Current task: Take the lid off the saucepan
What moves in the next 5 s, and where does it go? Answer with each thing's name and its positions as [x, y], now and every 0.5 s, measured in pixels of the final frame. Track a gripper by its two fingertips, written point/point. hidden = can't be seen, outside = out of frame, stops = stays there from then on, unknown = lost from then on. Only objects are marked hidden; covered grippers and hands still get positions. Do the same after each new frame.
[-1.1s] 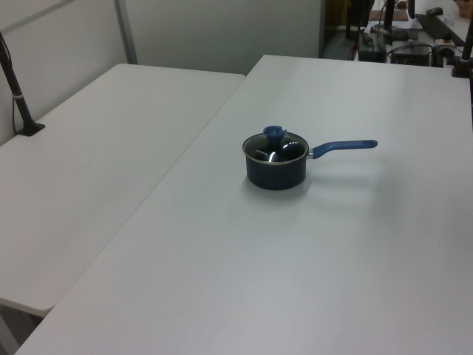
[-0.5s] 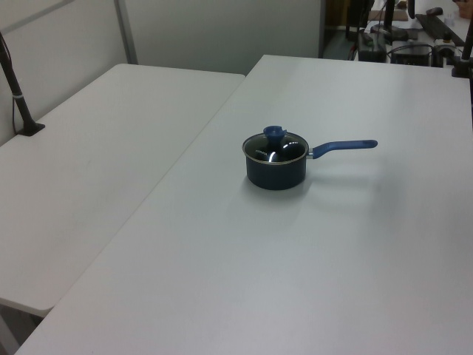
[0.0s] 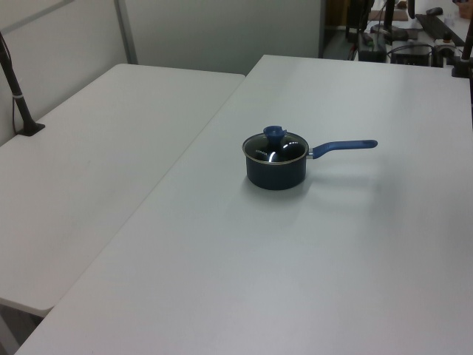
glass lid with blue knob: [275, 146] [275, 146] [275, 146] [275, 146] [275, 146] [274, 146] [280, 129] [318, 106] [364, 107] [380, 136] [382, 145]
gripper: [362, 30]/[353, 43] [358, 45]/[343, 56] [314, 91]/[288, 101] [293, 117]/[265, 125] [287, 132]/[260, 141] [279, 138]/[263, 144] [277, 127]/[261, 133] [317, 84]/[309, 94] [368, 95]/[365, 104] [381, 130]/[380, 140] [382, 134]/[381, 146]

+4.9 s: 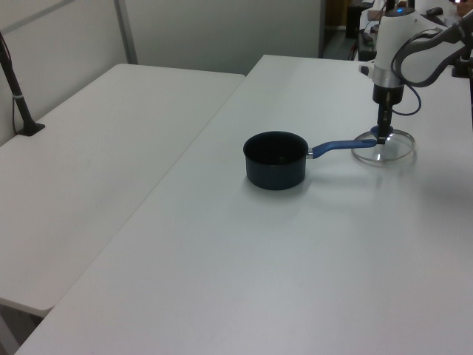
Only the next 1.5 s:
gripper: [382, 134]/[381, 145] [383, 120]/[381, 136] [381, 47]/[373, 59] [377, 32]/[368, 43]

